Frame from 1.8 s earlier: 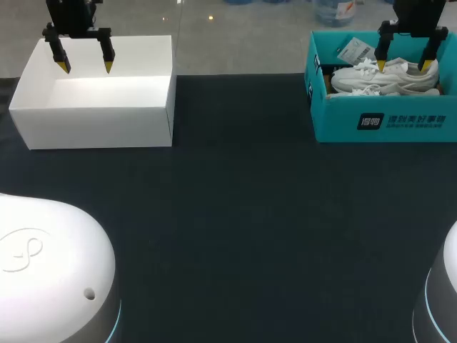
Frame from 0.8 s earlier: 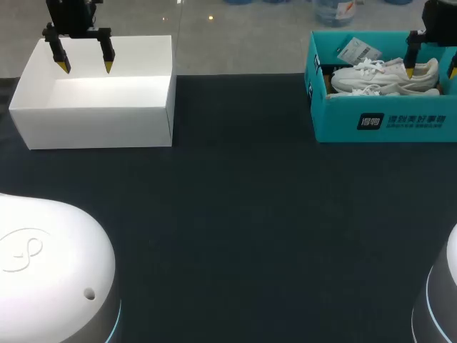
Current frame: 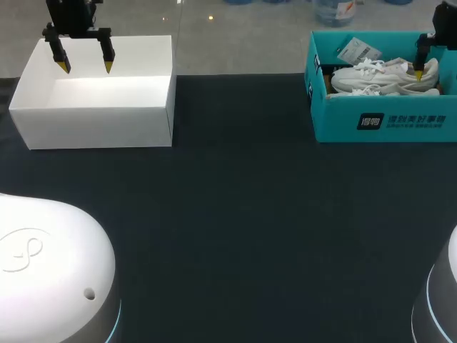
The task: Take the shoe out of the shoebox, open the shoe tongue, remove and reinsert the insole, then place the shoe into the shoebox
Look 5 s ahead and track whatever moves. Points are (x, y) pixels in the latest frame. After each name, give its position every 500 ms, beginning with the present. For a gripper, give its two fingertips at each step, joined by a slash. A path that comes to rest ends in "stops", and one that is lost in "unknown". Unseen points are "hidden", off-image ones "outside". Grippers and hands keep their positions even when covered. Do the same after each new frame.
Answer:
white sneaker: (384, 102) (384, 102) (384, 102) (384, 102) (384, 102) (384, 102) (386, 99) (390, 90) (394, 81) (404, 52) (408, 34)
robot's right gripper: (420, 80)/(456, 80) (420, 80)/(456, 80) (432, 81)/outside (430, 85)/outside (427, 97)/outside (425, 102)/(456, 100) (432, 102)/(446, 101) (441, 98)/(444, 97) (451, 74)/(454, 73) outside outside

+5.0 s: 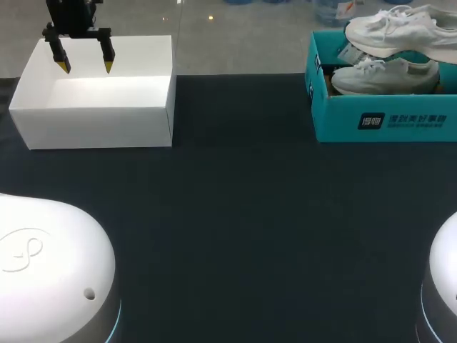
white sneaker: (408, 34) (408, 33) (406, 33) (369, 60) (323, 94) (288, 131) (273, 156) (276, 158) (276, 157) (269, 169) (266, 202)
robot's right gripper: outside outside outside (429, 41)/(432, 41) (384, 87)/(388, 87) (352, 126)/(356, 126) (337, 158)/(341, 158) (339, 159)/(342, 159) (338, 159)/(342, 159) (332, 173)/(335, 173) (325, 208)/(328, 208)

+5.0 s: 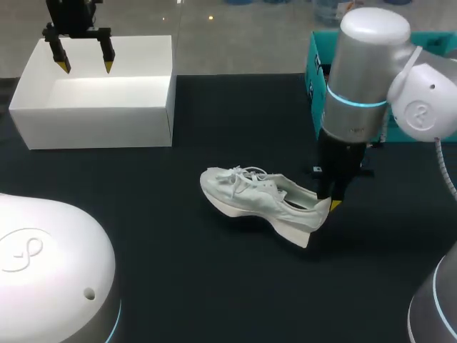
white sneaker: (266, 202) (267, 214) stops
robot's right gripper: (325, 208)/(328, 208) (323, 222)/(328, 223) (306, 210)/(340, 211) (324, 213)/(362, 202) (328, 214)/(364, 201) (351, 208)/(377, 186) (391, 215)/(399, 185) (406, 222)/(405, 188) (422, 214)/(409, 180) (417, 222)/(406, 188) (409, 232)/(401, 199)

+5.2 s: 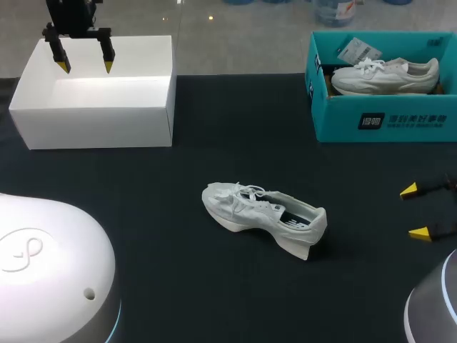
robot's right gripper: (409, 233)/(401, 200) (409, 234)/(402, 200) (409, 234)/(402, 200) (395, 238)/(388, 204) (367, 243)/(362, 210) (344, 246)/(343, 213) (327, 250)/(330, 217) (317, 252)/(321, 219) (310, 253)/(315, 222) (308, 253)/(313, 223) (309, 251)/(313, 226)

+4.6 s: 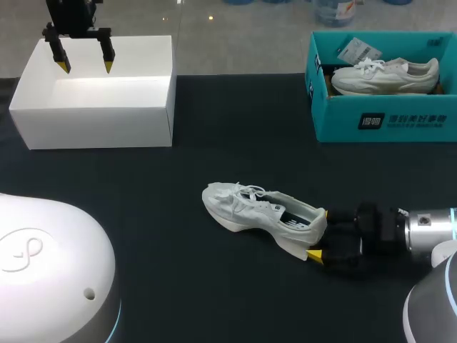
robot's right gripper: (308, 253)/(313, 224) (310, 251)/(313, 225) (317, 243)/(317, 219) (323, 235)/(319, 211) (324, 229)/(319, 206) (325, 228)/(318, 205) (326, 226)/(318, 198) (337, 229)/(330, 200) (348, 225)/(343, 195) (335, 231)/(334, 202) (327, 234)/(326, 205)

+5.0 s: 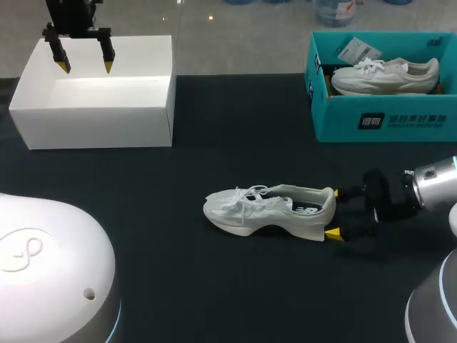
robot's left gripper: (71, 72)/(107, 72) (71, 72)/(107, 72) (71, 72)/(107, 72) (71, 72)/(107, 72) (71, 72)/(107, 72) (71, 72)/(107, 72) (71, 72)/(107, 71) (100, 99)/(137, 98) (136, 132)/(175, 135) (132, 136)/(172, 138) (136, 141)/(177, 144)
robot's right gripper: (327, 234)/(326, 205) (318, 235)/(317, 206) (318, 232)/(317, 204) stops

